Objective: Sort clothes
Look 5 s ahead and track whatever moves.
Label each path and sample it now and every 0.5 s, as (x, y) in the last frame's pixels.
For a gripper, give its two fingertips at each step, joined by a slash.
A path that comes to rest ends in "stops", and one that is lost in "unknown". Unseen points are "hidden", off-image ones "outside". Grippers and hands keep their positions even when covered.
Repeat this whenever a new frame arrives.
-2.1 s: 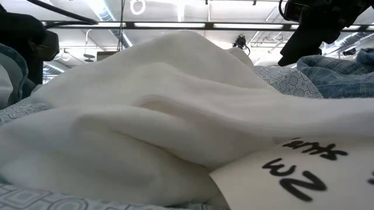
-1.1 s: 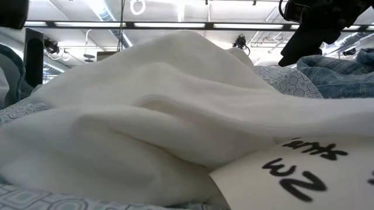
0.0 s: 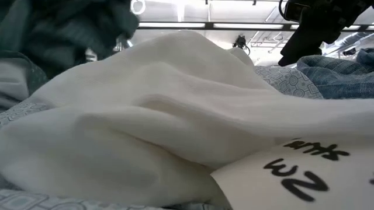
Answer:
dark green garment: (56, 47) (111, 35) (132, 35) (139, 50) (140, 73) (140, 73) (140, 73) hidden hidden hidden (162, 50)
robot's left gripper: outside outside outside outside (168, 56)/(171, 55) (160, 22)/(163, 18) (121, 18)/(124, 14) (106, 83)/(111, 81) (143, 92)/(147, 87) (183, 18)/(184, 18) outside
robot's right gripper: (282, 55)/(279, 65) (282, 55)/(279, 65) (282, 55)/(279, 65) (282, 56)/(280, 65) (283, 56)/(280, 65) (284, 57)/(281, 66) (284, 57)/(281, 66) (283, 56)/(281, 66) (282, 57)/(280, 67) (282, 63)/(279, 72) (282, 63)/(279, 71)

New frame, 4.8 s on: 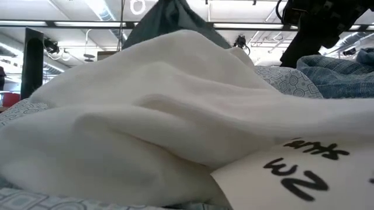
dark green garment: (174, 47) (143, 55) hidden hidden hidden hidden hidden hidden hidden hidden hidden
robot's left gripper: outside (154, 17)/(154, 17) (169, 50)/(171, 49) (154, 37)/(157, 35) (158, 52)/(162, 50) (161, 113)/(166, 113) (162, 110)/(167, 110) (152, 70)/(157, 68) (148, 99)/(154, 98) (145, 128)/(150, 129) (153, 94)/(158, 95)

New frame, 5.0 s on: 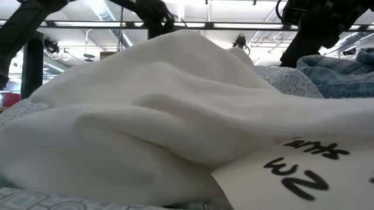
blue denim garment: (340, 83) (340, 83) (340, 83) (340, 83) (340, 83) (340, 83) (340, 83) (341, 83) (345, 79) (331, 70) (294, 57)
robot's left gripper: (153, 94)/(158, 95) (154, 33)/(159, 32) outside (115, 27)/(118, 24) (116, 36)/(114, 29) (112, 46)/(109, 39) stops
robot's right gripper: (282, 63)/(279, 71) (282, 64)/(280, 72) (287, 63)/(284, 72) (283, 58)/(280, 68) (291, 9)/(288, 20) (297, 29)/(295, 38) (326, 30)/(319, 52) outside/(360, 68) outside (373, 100)/(372, 100) (289, 8)/(289, 9)

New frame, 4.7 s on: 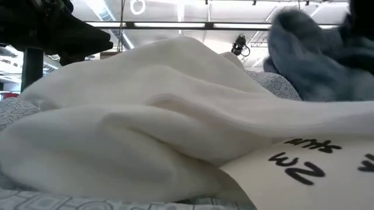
blue denim garment: (321, 65) (275, 52) (229, 38) (182, 25) (165, 36) hidden hidden (187, 47) (175, 55) hidden hidden
robot's right gripper: (337, 59)/(337, 59) outside outside outside (173, 15)/(173, 15) (160, 86)/(161, 87) (158, 101)/(164, 105) (172, 40)/(178, 47) (163, 35)/(170, 41) (153, 59)/(154, 60) (182, 11)/(185, 15)

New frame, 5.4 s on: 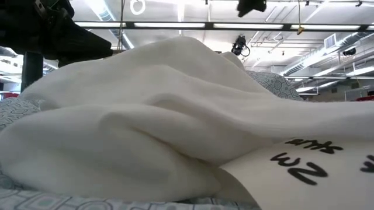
grey patterned garment: (165, 140) (165, 140) (165, 140) (151, 151) (144, 150) (160, 96) (176, 51) (195, 29) (196, 19) (174, 32) (169, 48)
white garment with tag: (188, 126) (188, 126) (188, 126) (181, 128) (183, 129) (220, 129) (244, 129) stops
robot's right gripper: (238, 10)/(239, 16) (254, 32)/(251, 40) (234, 76)/(224, 86) (184, 143)/(179, 140) (167, 94)/(167, 93) (174, 4)/(175, 4) outside outside outside outside (197, 29)/(198, 29)

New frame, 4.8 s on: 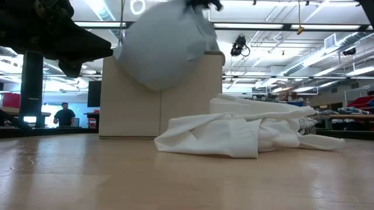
grey patterned garment: (167, 46) (171, 51) (166, 52) (161, 53) (157, 54) (157, 54) hidden hidden hidden hidden hidden
robot's right gripper: (186, 11)/(186, 12) (176, 28)/(177, 29) (150, 88)/(151, 89) (152, 103)/(155, 105) (159, 45)/(166, 52) (162, 31)/(166, 41) (165, 87)/(171, 91) (167, 98)/(173, 102) (184, 37)/(189, 42) (227, 51)/(231, 54) (256, 103)/(261, 104)

